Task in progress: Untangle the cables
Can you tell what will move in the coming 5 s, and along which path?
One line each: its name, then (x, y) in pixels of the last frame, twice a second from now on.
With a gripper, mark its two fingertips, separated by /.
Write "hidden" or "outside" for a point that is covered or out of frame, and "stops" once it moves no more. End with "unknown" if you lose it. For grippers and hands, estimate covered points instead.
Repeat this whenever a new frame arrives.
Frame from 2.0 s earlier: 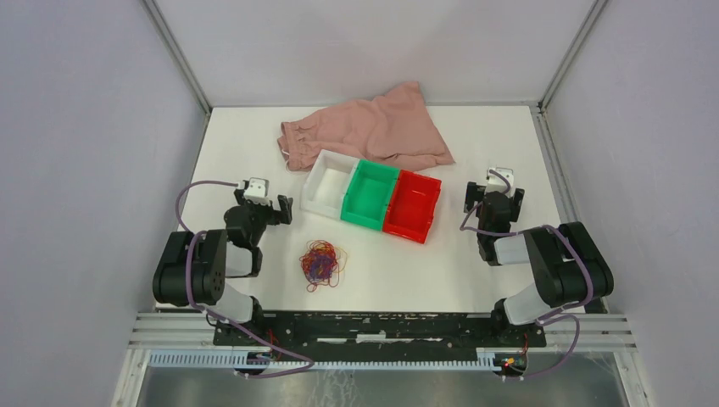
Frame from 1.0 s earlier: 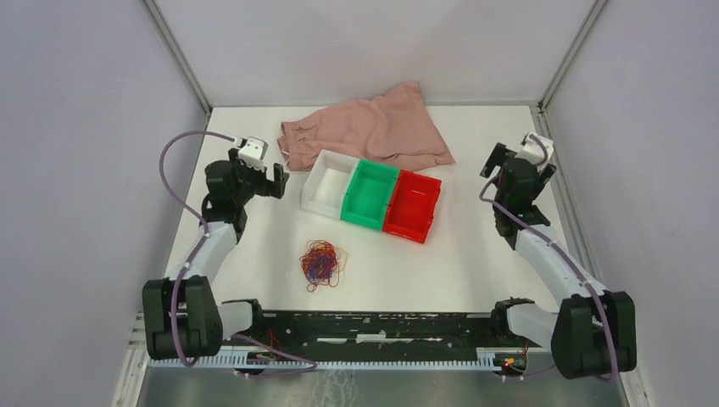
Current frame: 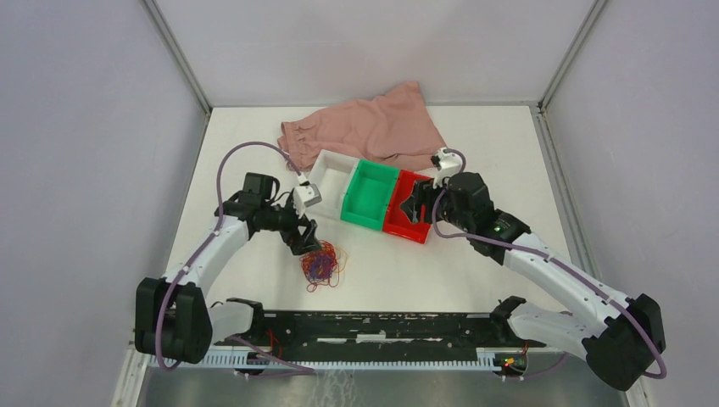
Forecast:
tangled multicolored cable bundle: (321, 264) (321, 264) (321, 264) (321, 264) (321, 264) (321, 264) (322, 254) (331, 232) (336, 233) (332, 263) (329, 254)
thin red cable: (320, 261) (320, 261) (320, 261) (320, 261) (320, 261) (320, 261) (322, 250) (328, 230) (333, 229) (331, 244) (327, 221)
thin purple cable: (321, 266) (321, 266) (321, 266) (321, 266) (321, 266) (321, 266) (324, 258) (335, 237) (339, 238) (337, 263) (334, 255)
robot's left gripper: (310, 225)/(321, 247) (318, 239)/(321, 246) (320, 224)/(320, 224) (313, 236)/(322, 250) (315, 243)/(321, 254) (318, 247)/(318, 247) (322, 219)/(322, 219) (325, 215)/(325, 215) (328, 214)/(328, 214) (326, 211)/(326, 211) (323, 182)/(323, 182)
robot's right gripper: (402, 204)/(420, 200) (393, 215)/(406, 209) (380, 222)/(401, 210) (359, 236)/(380, 219) (363, 232)/(381, 218) (365, 231)/(380, 220) (354, 232)/(374, 215) (334, 225)/(355, 206) (327, 214)/(348, 198) (323, 207)/(346, 192) (316, 216)/(337, 203)

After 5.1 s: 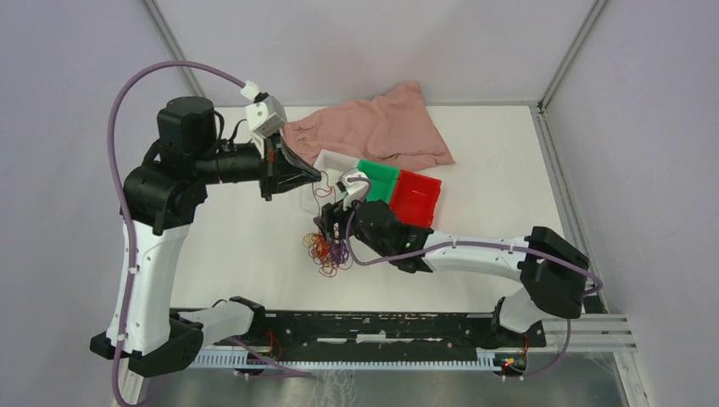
thin red cable: (326, 216) (319, 178) (307, 121) (299, 113) (313, 134) (325, 154) (330, 166) (331, 162) (330, 170) (329, 180) (330, 184)
thin purple cable: (334, 253) (342, 268) (326, 265) stops
robot's left gripper: (322, 176)/(322, 176) (306, 132)/(306, 132) (287, 81)/(287, 81) (258, 54)/(258, 54) (300, 89)/(300, 89) (317, 119)/(317, 119) (325, 129)/(325, 129) (328, 130)/(328, 130) (328, 143)/(328, 143) (322, 156)/(322, 156) (319, 160)/(327, 168)
robot's right gripper: (315, 217)/(337, 204) (332, 236)/(352, 224) (338, 241)/(358, 230) (335, 228)/(359, 213) (315, 199)/(340, 178) (342, 187)/(368, 173) (376, 184)/(403, 176) (385, 184)/(411, 179) (388, 185)/(415, 181) (395, 181)/(421, 179) (394, 183)/(419, 181)

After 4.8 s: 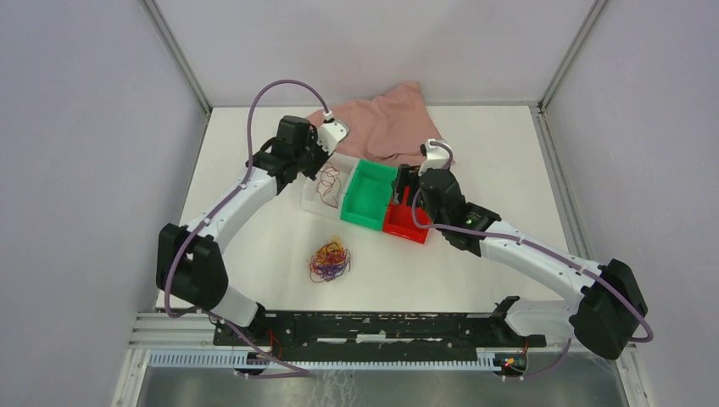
tangled multicolored cable bundle: (329, 261) (329, 261) (329, 261) (329, 261) (331, 260) (336, 250) (336, 250) (337, 245) (336, 240) (344, 246) (353, 252)
thin purple cable: (330, 265) (330, 265) (330, 265) (330, 265) (331, 265) (336, 252) (337, 251) (339, 243) (341, 232) (335, 205) (328, 176)
robot's left gripper: (321, 161)/(323, 163) (311, 149)/(329, 169) (319, 233)/(325, 253) (330, 239)/(332, 246) (334, 246)/(334, 246) (336, 233)/(336, 233) (335, 218)/(335, 218) (335, 209)/(335, 209) (336, 206)/(336, 206) (334, 178)/(334, 178) (309, 119)/(309, 119)
robot's right gripper: (394, 182)/(420, 180) (386, 191)/(411, 187) (371, 205)/(391, 198) (378, 209)/(395, 203) (382, 209)/(396, 204) (383, 209)/(394, 205) (352, 222)/(371, 208) (339, 225)/(356, 212) (326, 221)/(344, 209) (330, 235)/(348, 224) (341, 248)/(358, 238)

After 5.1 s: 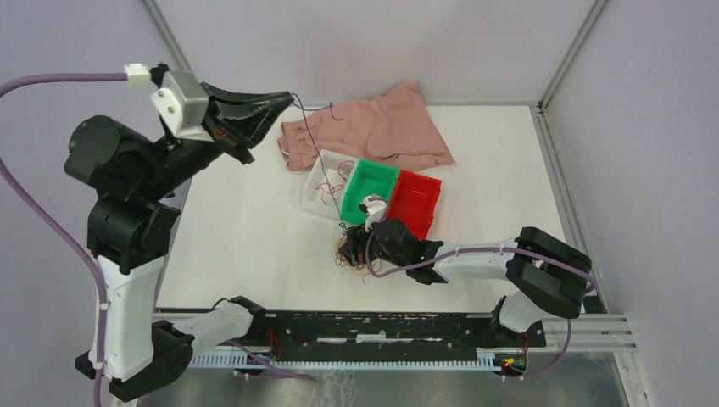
tangled multicolored cable bundle: (355, 254) (350, 257) (346, 259) (342, 262) (342, 265) (342, 266) (344, 265) stops
thin purple cable: (326, 169) (314, 161) (302, 153) (290, 144) (277, 131) (251, 122) (208, 126) (186, 129) (240, 110) (334, 95) (340, 115)
robot's left gripper: (292, 94)/(292, 94) (218, 17)/(218, 17) (252, 59)/(252, 59) (260, 67)/(260, 67) (243, 47)/(243, 47) (158, 14)/(158, 14) outside outside (216, 15)/(216, 15) (289, 34)/(289, 34) (315, 47)/(315, 47)
robot's right gripper: (340, 249)/(357, 239) (337, 255)/(355, 244) (326, 220)/(346, 201) (304, 216)/(318, 196) (303, 236)/(310, 229) (329, 258)/(336, 252) (333, 263)/(346, 254) (338, 267)/(355, 255) (315, 232)/(332, 215) (331, 197)/(351, 185) (355, 174)/(375, 166)

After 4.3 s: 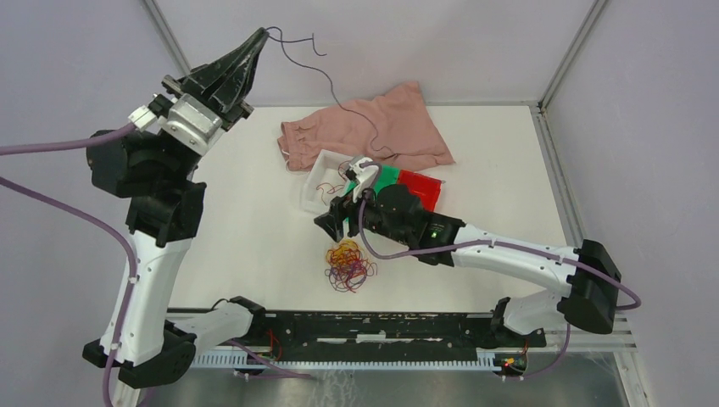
thin purple cable: (331, 88) (338, 108) (344, 128) (348, 131) (346, 111) (343, 92) (358, 108) (369, 116) (371, 131) (372, 144) (371, 170)
robot's left gripper: (268, 29)/(268, 29) (313, 46)/(313, 46) (318, 51)/(318, 51) (336, 51)/(336, 51) (344, 7)/(344, 7) outside (341, 2)/(341, 2) (359, 27)/(359, 27) (371, 46)/(371, 46) (383, 41)/(383, 41) (367, 74)/(367, 74)
robot's right gripper: (316, 217)/(335, 201) (354, 173)/(374, 165) (354, 182)/(372, 175) (349, 183)/(368, 176) (348, 170)/(370, 164) (351, 175)/(373, 169) (361, 179)/(384, 175) (378, 174)/(402, 171) (390, 173)/(414, 172) (399, 171)/(422, 172) (407, 176)/(428, 177)

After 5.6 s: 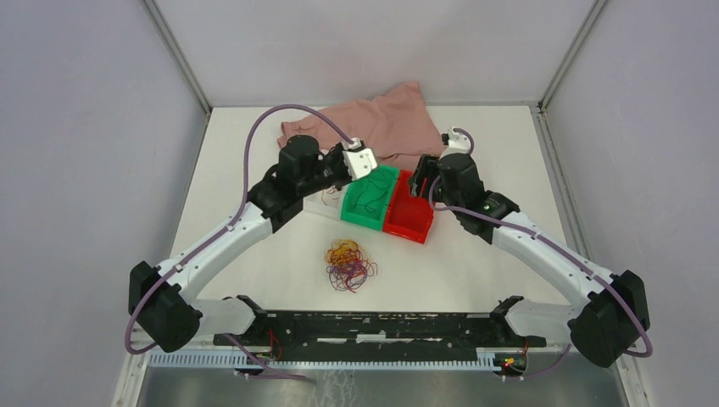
robot's left gripper: (368, 159)/(368, 159) (373, 177)/(373, 177) (377, 187)/(377, 187) (375, 180)/(376, 184) (365, 162)/(367, 191) (342, 213)/(341, 237) (348, 233)/(348, 245) (347, 243)/(347, 246) (349, 232)/(349, 232) (346, 204)/(346, 204) (345, 169)/(345, 169)
robot's right gripper: (410, 180)/(431, 181) (414, 181)/(434, 183) (419, 176)/(439, 179) (421, 174)/(440, 178) (420, 173)/(439, 177) (407, 181)/(425, 182) (402, 188)/(417, 188) (403, 187)/(416, 187) (402, 187)/(416, 187) (376, 193)/(392, 185) (344, 220)/(357, 205)

